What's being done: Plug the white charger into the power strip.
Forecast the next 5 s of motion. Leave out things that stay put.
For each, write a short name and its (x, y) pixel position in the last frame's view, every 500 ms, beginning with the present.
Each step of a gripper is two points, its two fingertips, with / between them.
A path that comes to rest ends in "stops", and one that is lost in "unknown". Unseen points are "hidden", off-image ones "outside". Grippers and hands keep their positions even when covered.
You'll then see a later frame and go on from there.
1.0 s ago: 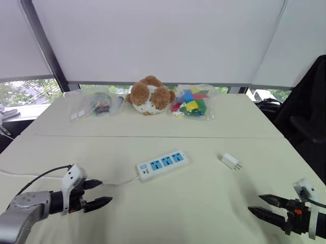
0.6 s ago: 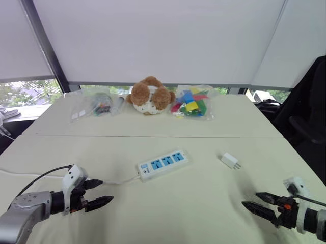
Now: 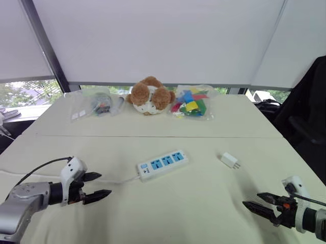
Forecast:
white power strip: (163, 165) (163, 165) (163, 165) (167, 170) (173, 175) (174, 175) (174, 173) (173, 172) (174, 175) (173, 175) (170, 177)
white charger: (230, 161) (230, 161) (230, 161) (230, 161) (235, 161) (235, 161) (235, 161) (235, 160) (211, 142) (193, 154) (184, 163)
left gripper: (102, 175)/(112, 191) (135, 159)/(142, 176) (147, 160)/(155, 180) (150, 163)/(155, 182) (156, 165)/(158, 186) (156, 166)/(160, 187) (155, 167)/(161, 186) (155, 167)/(161, 186) (157, 166)/(160, 186) (157, 165)/(158, 185) (154, 166)/(154, 186)
right gripper: (257, 194)/(242, 202) (236, 174)/(225, 188) (233, 182)/(221, 197) (249, 167)/(236, 181) (232, 144)/(223, 156) (235, 156)/(232, 165) (232, 154)/(226, 163) (231, 156)/(227, 163) (209, 135)/(204, 143) (192, 146)/(186, 154) (183, 155)/(177, 163)

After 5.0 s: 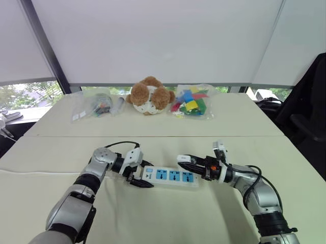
white power strip: (170, 177) (168, 177) (166, 179) (166, 180) (166, 181) (165, 183) (164, 184) (162, 185) (167, 185) stops
white charger: (184, 163) (183, 167) (183, 168) (183, 170) (183, 172) (183, 175) (181, 176) (179, 177) (186, 178) (187, 176) (188, 175)
left gripper: (154, 166)/(154, 186) (152, 166)/(152, 186) (151, 167)/(151, 187) (151, 169)/(150, 189) (150, 170)/(150, 190) (150, 172)/(150, 192) (148, 173)/(148, 193) (147, 174)/(147, 194) (151, 173)/(150, 194) (153, 171)/(152, 192) (153, 171)/(152, 192)
right gripper: (183, 155)/(177, 163) (183, 159)/(177, 167) (182, 160)/(177, 168) (182, 162)/(177, 171) (183, 165)/(177, 173) (182, 167)/(177, 176) (180, 168)/(175, 177) (178, 170)/(174, 179) (183, 166)/(179, 184) (179, 167)/(177, 184) (179, 167)/(178, 175)

